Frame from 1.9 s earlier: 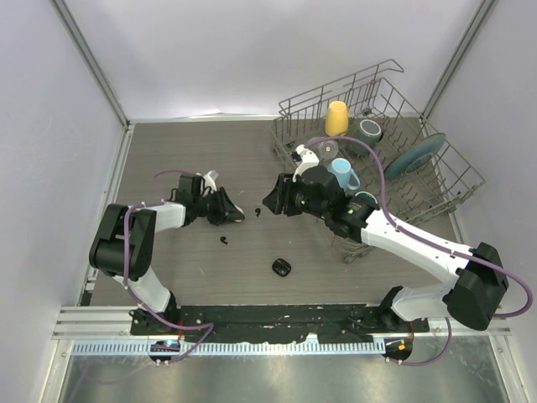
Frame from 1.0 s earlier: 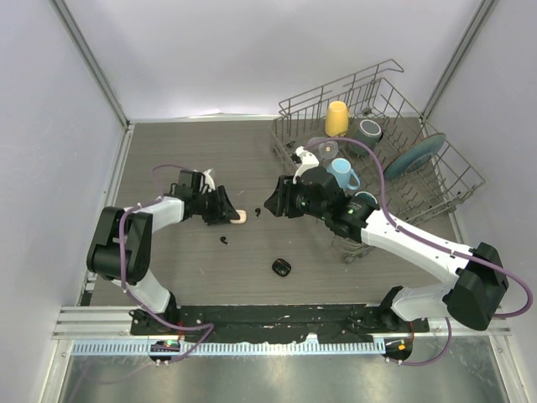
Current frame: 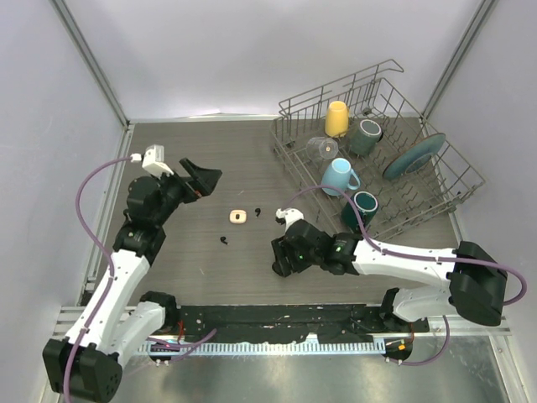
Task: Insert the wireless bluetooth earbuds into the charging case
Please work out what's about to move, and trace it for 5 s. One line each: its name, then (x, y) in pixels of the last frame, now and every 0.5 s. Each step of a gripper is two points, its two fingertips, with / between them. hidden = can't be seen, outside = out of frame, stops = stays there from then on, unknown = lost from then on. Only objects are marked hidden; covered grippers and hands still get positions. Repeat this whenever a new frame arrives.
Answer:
black charging case: (281, 267) (281, 267) hidden hidden hidden (266, 245) (263, 240) (261, 234) (257, 229) (249, 224) (241, 218)
robot's left gripper: (199, 178)/(219, 171) (201, 209)/(219, 201) (197, 217)/(216, 206) (195, 215)/(213, 207) (196, 218)/(215, 209) (212, 218)/(227, 216) (235, 221)/(243, 226) (250, 228)/(259, 236) (259, 230)/(264, 235) (263, 231)/(265, 234) (254, 224)/(257, 227)
robot's right gripper: (277, 267)/(292, 258) (277, 268)/(292, 256) (276, 272)/(289, 258) (279, 273)/(289, 261) (278, 272)/(287, 260) (265, 253)/(272, 238) (269, 246)/(273, 229) (262, 240)/(268, 223) (259, 239)/(264, 222) (258, 238)/(264, 221) (252, 238)/(269, 208)

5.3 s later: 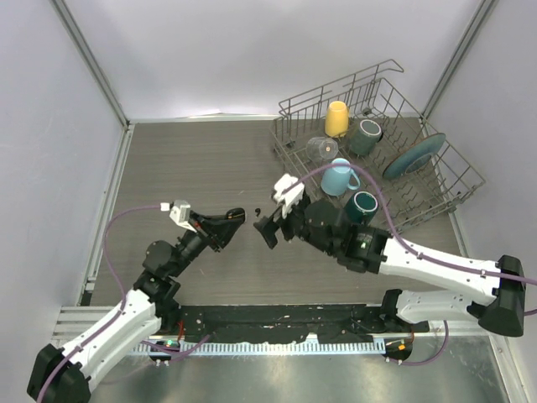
black charging case: (236, 215) (222, 219) (220, 221) (223, 222) (223, 222) (224, 224) stops
robot's left gripper: (237, 216)/(241, 219) (222, 216)/(227, 222) (222, 218)/(227, 225) (225, 219)/(230, 226) (226, 220)/(231, 227) (228, 222)/(233, 229) (229, 222)/(234, 229) (229, 222)/(234, 229) (228, 222)/(233, 229) (228, 223)/(233, 230) (233, 227)/(237, 235)
robot's right gripper: (256, 223)/(279, 199) (247, 213)/(261, 211) (240, 211)/(247, 217) (233, 229)/(244, 226) (233, 228)/(246, 224) (225, 225)/(236, 223) (222, 229)/(229, 230) (221, 229)/(229, 230) (228, 228)/(239, 225) (228, 228)/(240, 224) (225, 220)/(235, 218)

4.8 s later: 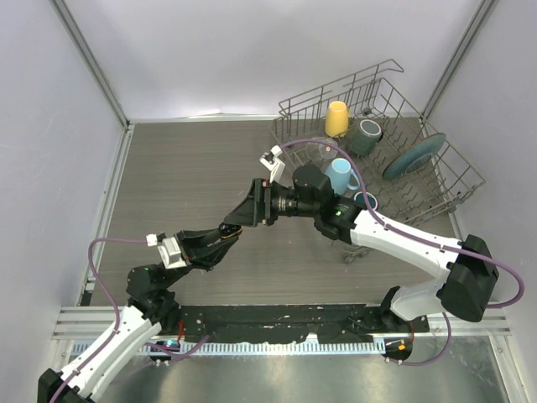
black charging case: (229, 229) (222, 223) (221, 222) stops
robot's left gripper: (233, 228)/(237, 235) (226, 222)/(231, 229) stops
robot's right gripper: (226, 221)/(236, 218) (227, 221)/(237, 218) (227, 222)/(236, 221) (224, 224)/(228, 225) stops

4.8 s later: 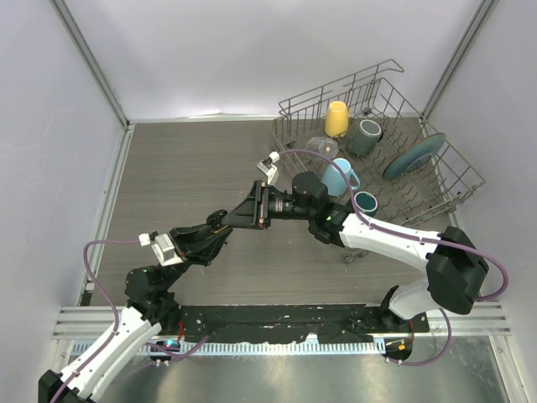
black charging case: (218, 221) (217, 221) (215, 222) (212, 221) (210, 221) (207, 221) (204, 222) stops
robot's left gripper: (226, 220)/(231, 226) (226, 219)/(231, 226) (226, 219)/(231, 226) (219, 218)/(224, 224) (218, 217)/(223, 223) (215, 217)/(221, 224) (212, 217)/(218, 224) stops
robot's right gripper: (223, 223)/(226, 225) (221, 223)/(225, 225) (221, 223)/(225, 225) (238, 215)/(249, 212) (260, 214)/(271, 213) (259, 212)/(269, 211) (258, 208)/(268, 207) (254, 207)/(264, 206) (255, 208)/(265, 207) (254, 208)/(264, 208) (256, 209)/(261, 209)

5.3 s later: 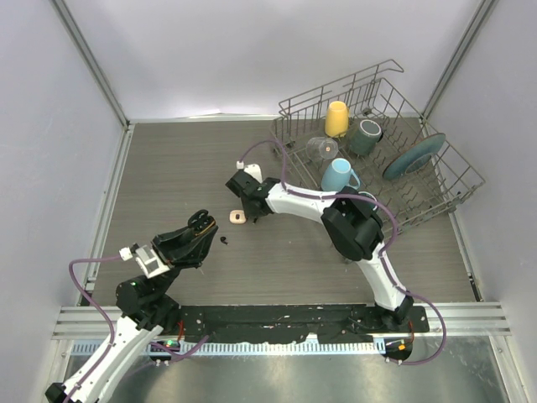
black charging case: (201, 222) (203, 222) (203, 222) (204, 222) (204, 222) (203, 221) (200, 218) (205, 220) (215, 222) stops
black earbud: (255, 219) (262, 229) (265, 233) (265, 233) (265, 233) (272, 235) hidden hidden hidden hidden hidden
robot's left gripper: (210, 217)/(216, 224) (212, 218)/(217, 225) (212, 218)/(218, 225) (212, 218)/(218, 225) (213, 218)/(218, 225) (212, 218)/(218, 224) (208, 214)/(214, 220) (213, 216)/(219, 222) (222, 219)/(228, 226) stops
robot's right gripper: (252, 215)/(257, 214) (261, 227)/(266, 225) (261, 229)/(270, 225) (262, 229)/(271, 226) (263, 228)/(269, 227) (267, 230)/(272, 229) (271, 207)/(277, 206) (257, 189)/(263, 187) (235, 198)/(241, 193) (219, 214)/(224, 209) (217, 216)/(222, 210)

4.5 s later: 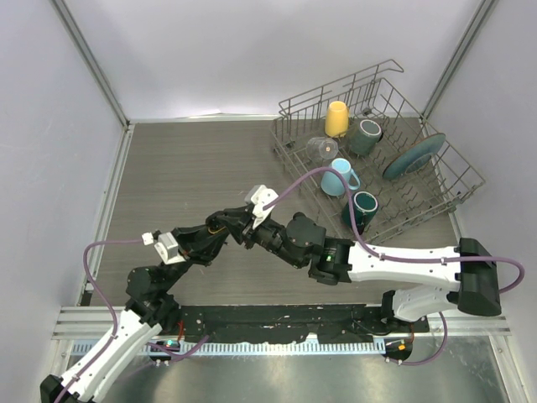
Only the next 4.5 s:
black charging case: (216, 223) (214, 224) (212, 224) (212, 224) (211, 223) (211, 223) (210, 222) (210, 221) (209, 220) (204, 219)
robot's left gripper: (225, 220)/(230, 227) (224, 221)/(229, 227) (222, 221)/(227, 227) (221, 220)/(226, 227) (221, 220)/(226, 226) (220, 220)/(225, 226) (219, 219)/(224, 226) (218, 218)/(223, 224) (217, 217)/(222, 223) (210, 215)/(216, 221)
robot's right gripper: (219, 215)/(224, 209) (217, 216)/(221, 210) (214, 217)/(219, 211) (214, 219)/(218, 212) (214, 219)/(219, 213) (213, 220)/(218, 213) (213, 224)/(217, 217) (202, 235)/(220, 208) (227, 193)/(258, 175) (263, 194)/(283, 191)

